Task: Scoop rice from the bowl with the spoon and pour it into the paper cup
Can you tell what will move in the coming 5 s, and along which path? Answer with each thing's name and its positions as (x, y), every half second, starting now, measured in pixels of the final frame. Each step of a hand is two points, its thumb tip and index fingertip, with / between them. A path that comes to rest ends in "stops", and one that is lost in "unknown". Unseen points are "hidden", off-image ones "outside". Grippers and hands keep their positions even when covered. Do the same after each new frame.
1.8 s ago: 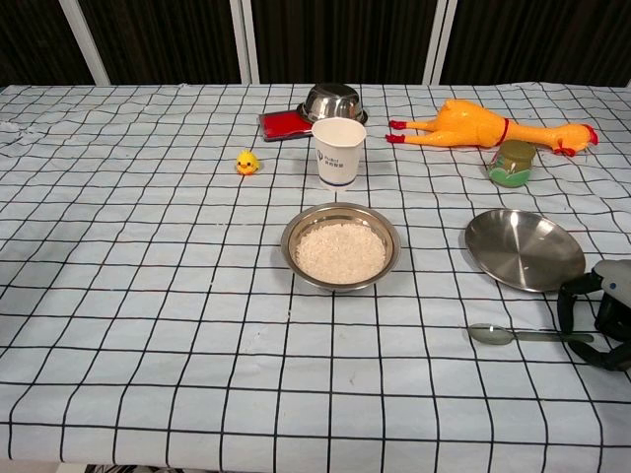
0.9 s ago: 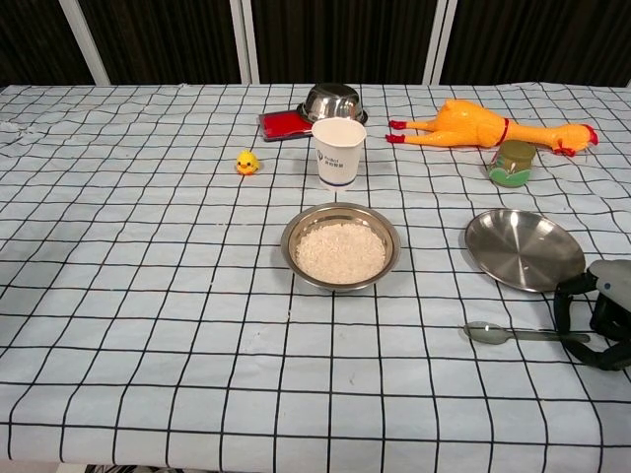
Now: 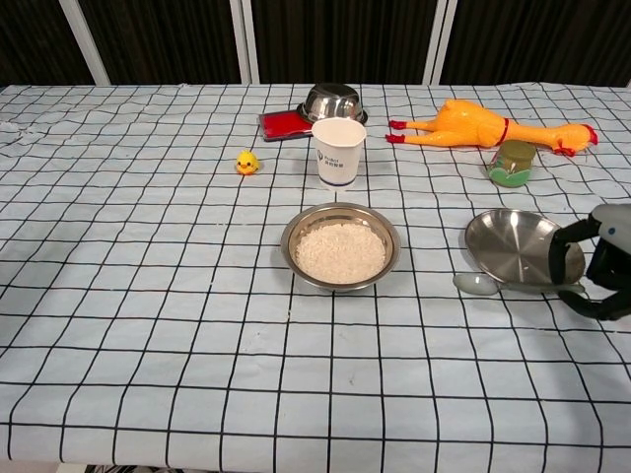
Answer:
translucent gray spoon: (518, 286) (479, 237) (437, 205) (400, 206) (381, 224) (385, 241) (399, 251) (394, 248) (390, 239) (387, 211) (382, 155)
right robot hand: (561, 293)/(558, 281) (522, 235)/(518, 223) (478, 196)/(473, 184) (436, 193)/(430, 181) (411, 212)/(405, 199) (420, 234)/(414, 222) (440, 248)/(434, 236) (436, 243)/(431, 232) (434, 235)/(429, 224) (430, 208)/(426, 197) (423, 154)/(421, 144)

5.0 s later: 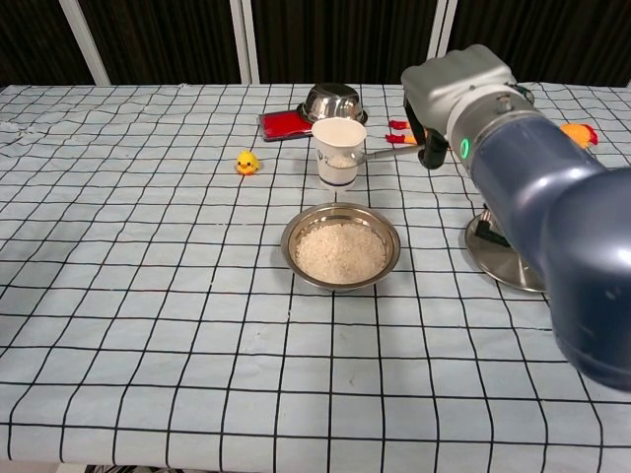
translucent gray spoon: (382, 155) (384, 96) (404, 108) (393, 113) (378, 108) (364, 111) (355, 106) (374, 91) (489, 140) (568, 217) (571, 247)
right robot hand: (423, 154)/(421, 144) (424, 95)/(425, 84) (441, 105)/(441, 96) (428, 106)/(425, 96) (402, 94)/(396, 85) (383, 95)/(377, 85) (373, 90)/(367, 81) (407, 77)/(401, 67) (533, 134)/(527, 121) (613, 215)/(608, 201) (623, 249)/(601, 203)

